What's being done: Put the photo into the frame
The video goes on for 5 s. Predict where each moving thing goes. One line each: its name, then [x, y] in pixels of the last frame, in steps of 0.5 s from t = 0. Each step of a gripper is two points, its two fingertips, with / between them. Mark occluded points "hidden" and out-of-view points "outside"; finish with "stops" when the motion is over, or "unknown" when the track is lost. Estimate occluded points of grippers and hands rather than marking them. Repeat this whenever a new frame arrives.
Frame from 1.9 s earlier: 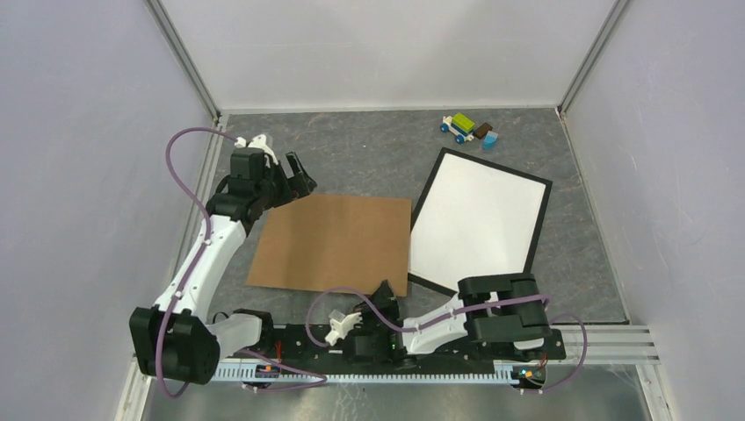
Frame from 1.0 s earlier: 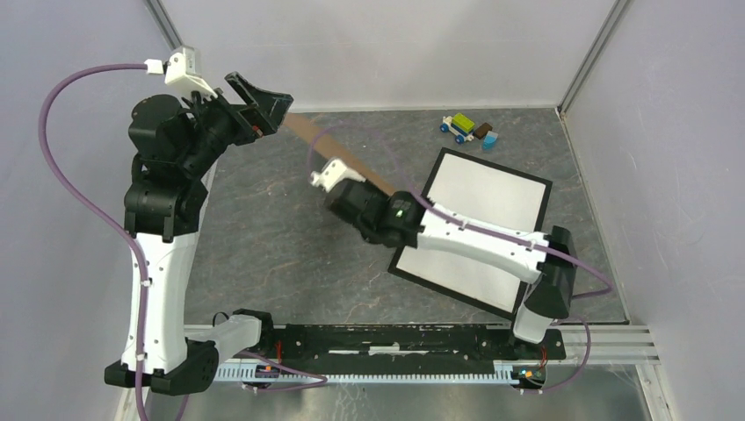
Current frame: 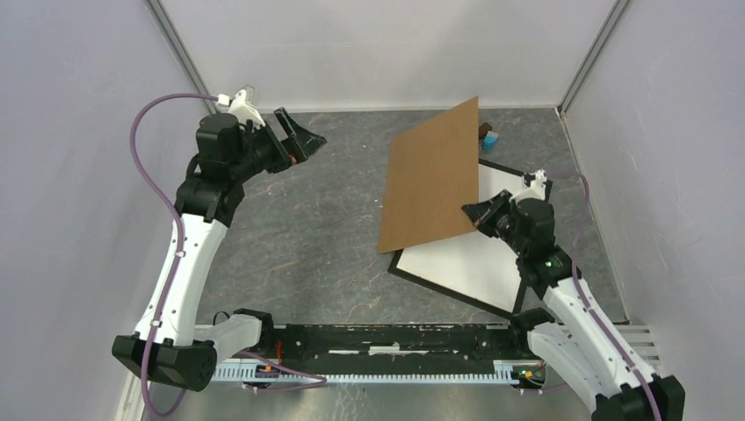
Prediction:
brown backing board: [432, 181] [443, 187] [455, 195] [464, 197] [471, 198] [475, 199] stops
robot's left gripper: [298, 149]/[324, 139] [308, 163]/[333, 154] [311, 171]/[336, 162] [312, 173]/[337, 164] stops
robot's right gripper: [464, 206]/[464, 206] [475, 221]/[475, 221] [485, 232]/[485, 232] [492, 232]/[492, 232] [504, 223]/[504, 223] [505, 229]/[505, 229] [511, 228]/[511, 228] [508, 230]/[508, 230] stops

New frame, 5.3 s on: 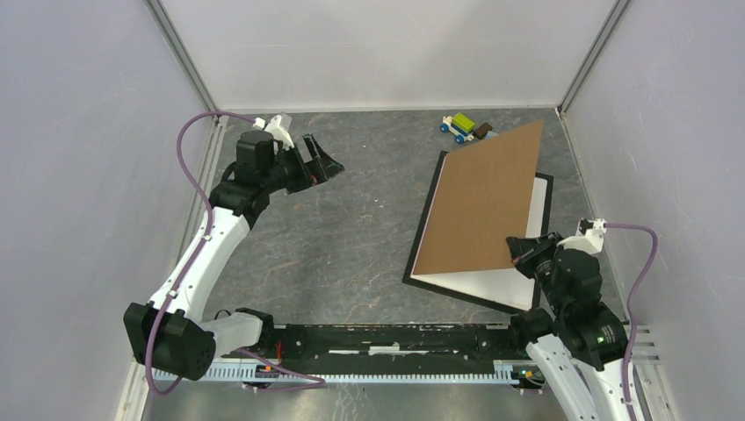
brown backing board: [478, 202] [478, 204] [477, 205] [476, 209] [478, 215] [478, 221] [477, 227] [477, 227] [465, 225] [437, 225] [420, 227]
black picture frame: [483, 229] [482, 229] [482, 229] [479, 227] [477, 227] [477, 227] [477, 227] [477, 227] [465, 225] [437, 225] [420, 227]
robot's left gripper: [317, 176]/[342, 167] [318, 176]/[343, 167] [318, 176]/[343, 168] [319, 177]/[343, 168] [320, 178]/[345, 169] [320, 179]/[345, 171] [323, 181]/[347, 174] [352, 199]/[372, 195] [370, 228]/[390, 227] [353, 233]/[376, 233] [342, 228]/[359, 229]
robot's right gripper: [508, 237]/[508, 237] [508, 240]/[508, 240] [505, 243]/[505, 243] [503, 245]/[508, 248] [501, 247]/[525, 258] [499, 252]/[533, 263] [509, 232]/[542, 245] [527, 232]/[551, 249] [517, 235]/[533, 243] [474, 237]/[489, 237] [465, 245]/[494, 243]

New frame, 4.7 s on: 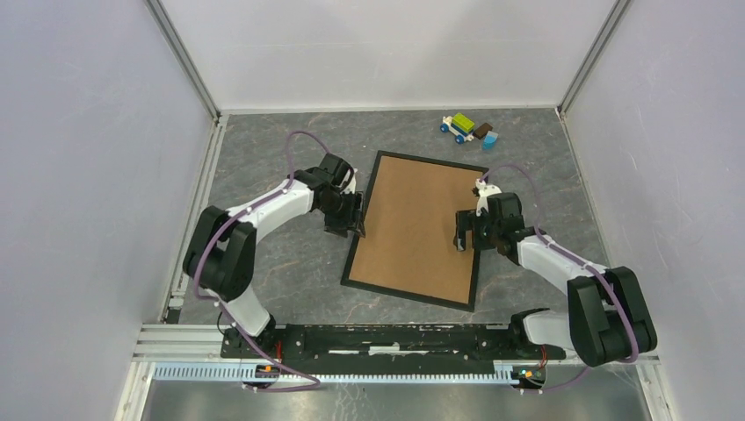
robot's right gripper: [456, 241]/[482, 237] [474, 242]/[496, 243] [477, 254]/[484, 255] [474, 265]/[479, 266] [472, 266]/[476, 266] [468, 256]/[477, 259] [473, 260]/[481, 260] stops

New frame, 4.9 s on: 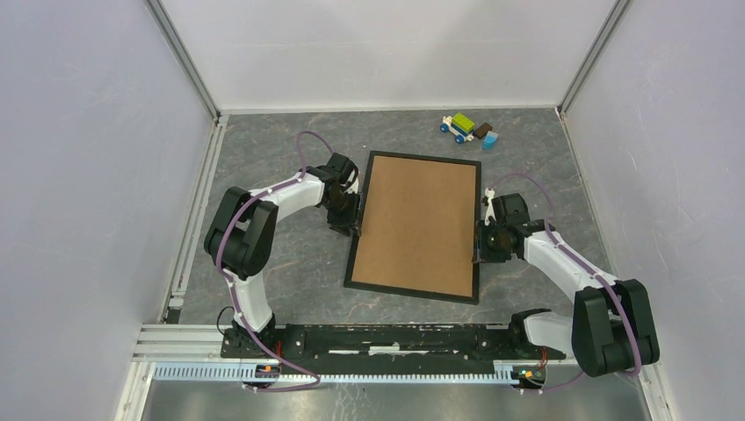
robot's right gripper: [473, 260]/[479, 260] [473, 263]/[478, 263] [466, 239]/[484, 238] [475, 219]/[483, 220] [475, 215]/[481, 216] [474, 213]/[479, 214] [475, 213]/[481, 214] [475, 215]/[480, 216] [474, 215]/[479, 216] [470, 217]/[478, 217] [471, 181]/[482, 182]

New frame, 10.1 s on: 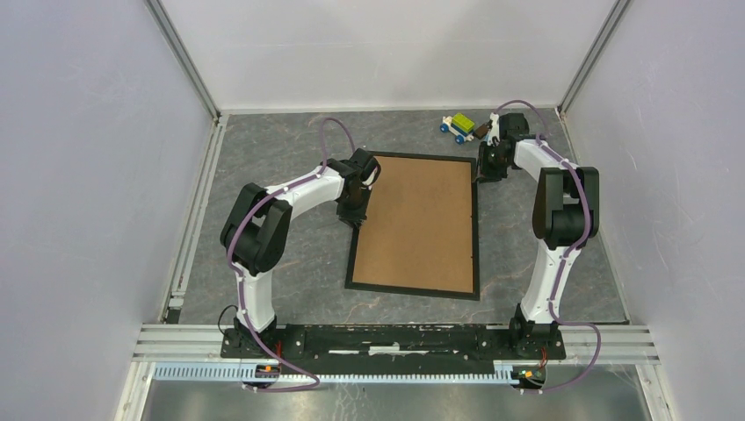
brown backing board: [417, 223] [417, 223] [417, 223] [417, 223] [413, 228] [413, 220] [389, 217] [387, 221] stops
black picture frame: [417, 223] [417, 223] [417, 223] [417, 223] [413, 228] [413, 220] [389, 217] [387, 221] stops
robot's left gripper: [353, 225]/[357, 226] [353, 225]/[357, 226] [337, 228]/[361, 232] [361, 295]/[388, 283] [384, 298]/[392, 286] [357, 266]/[359, 264] [313, 239]/[316, 237] [309, 228]/[312, 227] stops
robot's right gripper: [474, 180]/[479, 181] [472, 182]/[478, 182] [465, 189]/[479, 191] [477, 202]/[477, 202] [479, 227]/[479, 227] [477, 210]/[497, 217] [458, 186]/[478, 185] [456, 230]/[468, 230] [471, 231]/[479, 232] [466, 231]/[471, 231] [466, 230]/[471, 231]

